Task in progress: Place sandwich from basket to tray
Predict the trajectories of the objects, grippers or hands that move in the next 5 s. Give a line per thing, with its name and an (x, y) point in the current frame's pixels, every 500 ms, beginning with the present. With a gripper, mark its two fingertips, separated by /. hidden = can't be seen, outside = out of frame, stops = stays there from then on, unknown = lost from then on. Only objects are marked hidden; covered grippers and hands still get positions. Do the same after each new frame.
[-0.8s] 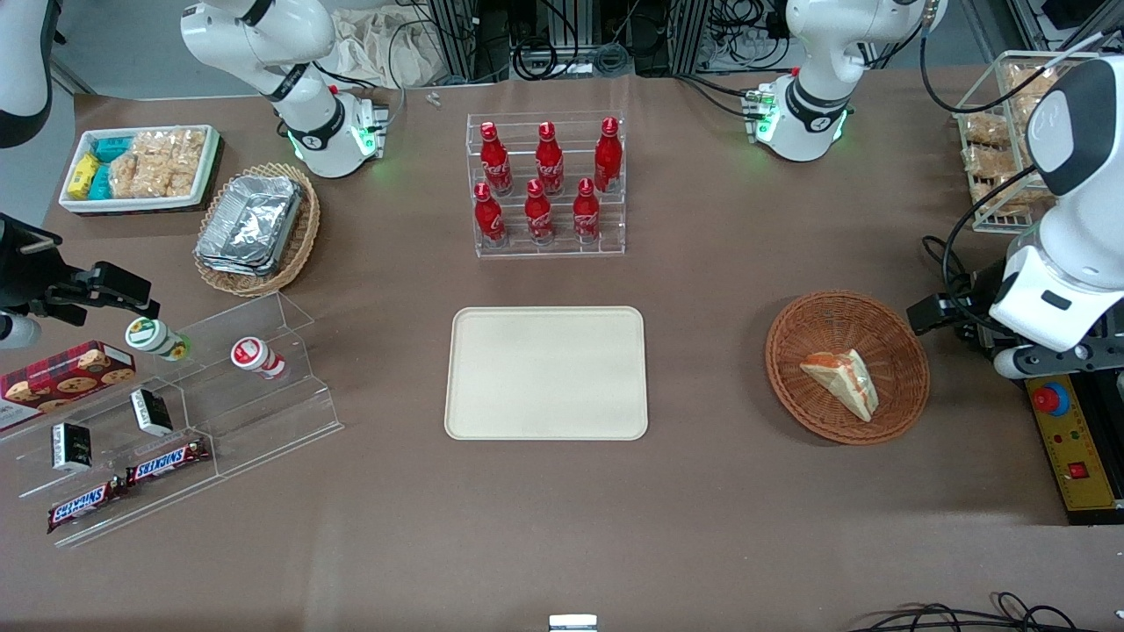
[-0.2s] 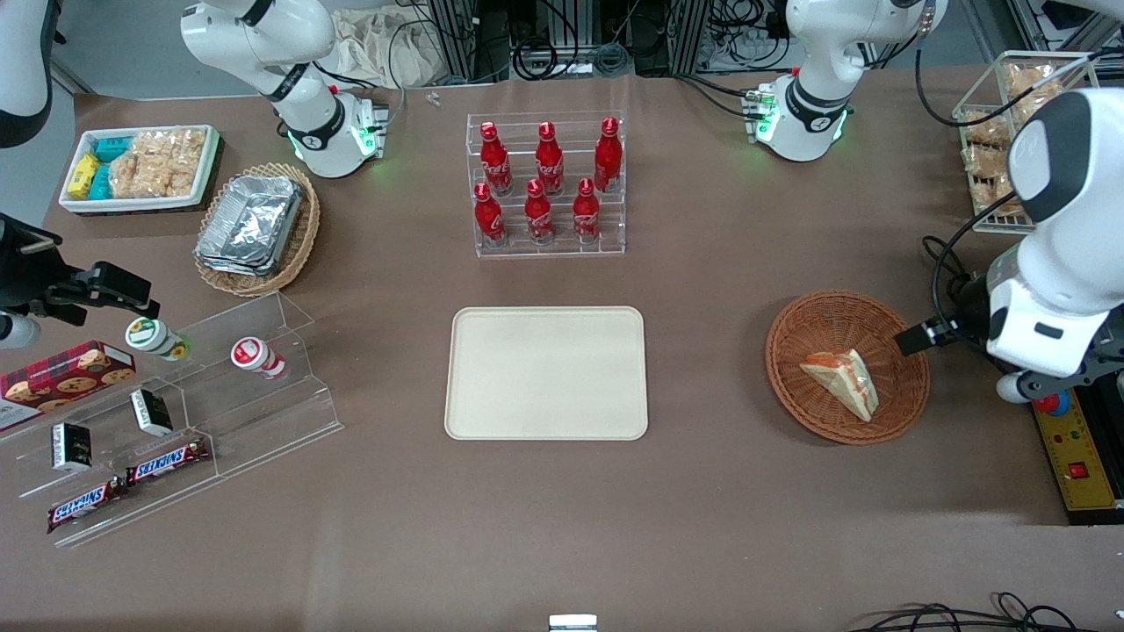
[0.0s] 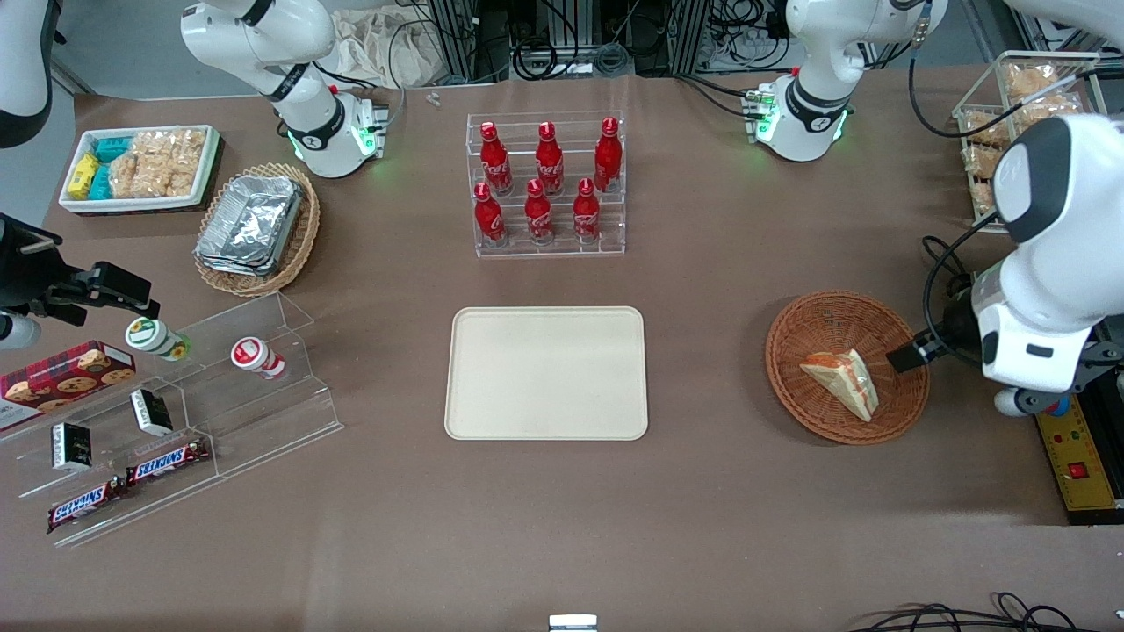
wrapped triangular sandwich: (843, 381) (843, 381) (843, 381) (843, 381) (843, 381) (844, 381) (872, 376) (900, 371) (834, 369) (738, 370) hidden
gripper: (902, 369)/(955, 337) (869, 403)/(909, 364) (843, 401)/(879, 366) (836, 393)/(870, 360) (831, 387)/(865, 356) (842, 383)/(858, 368) (854, 375)/(864, 365) (902, 369)/(911, 364) (860, 342)/(874, 340) (707, 354)/(719, 355) (636, 379)/(646, 381)

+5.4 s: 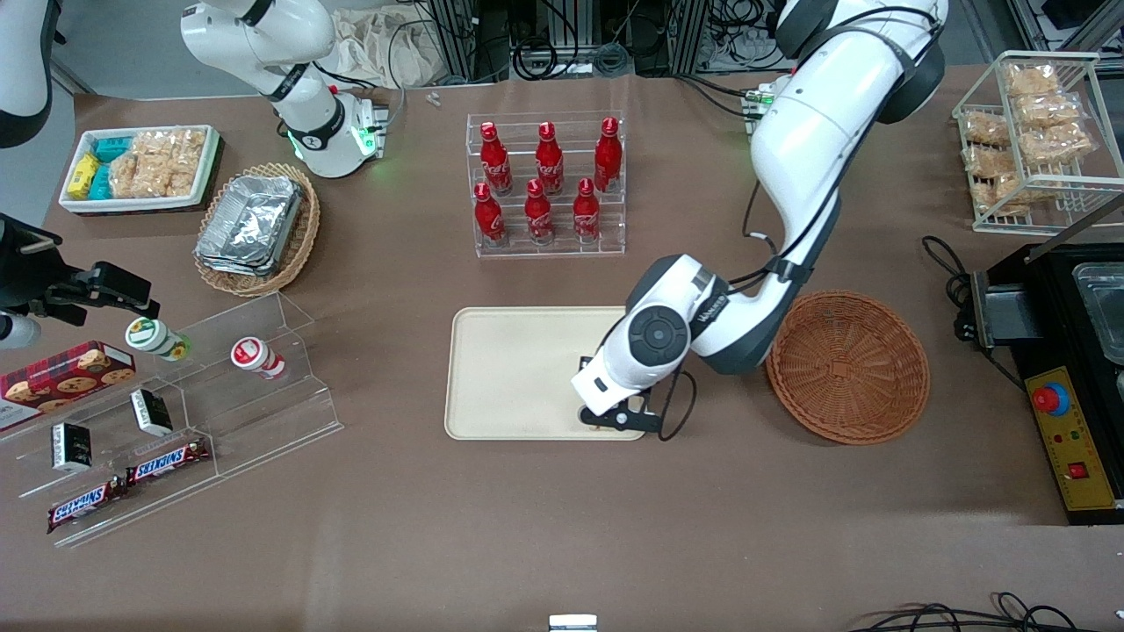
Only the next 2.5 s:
gripper: (607, 382)/(616, 383) (614, 388)/(624, 389) (598, 390)/(642, 391) (614, 379)/(669, 372) (737, 345)/(801, 330) (878, 311)/(948, 303)

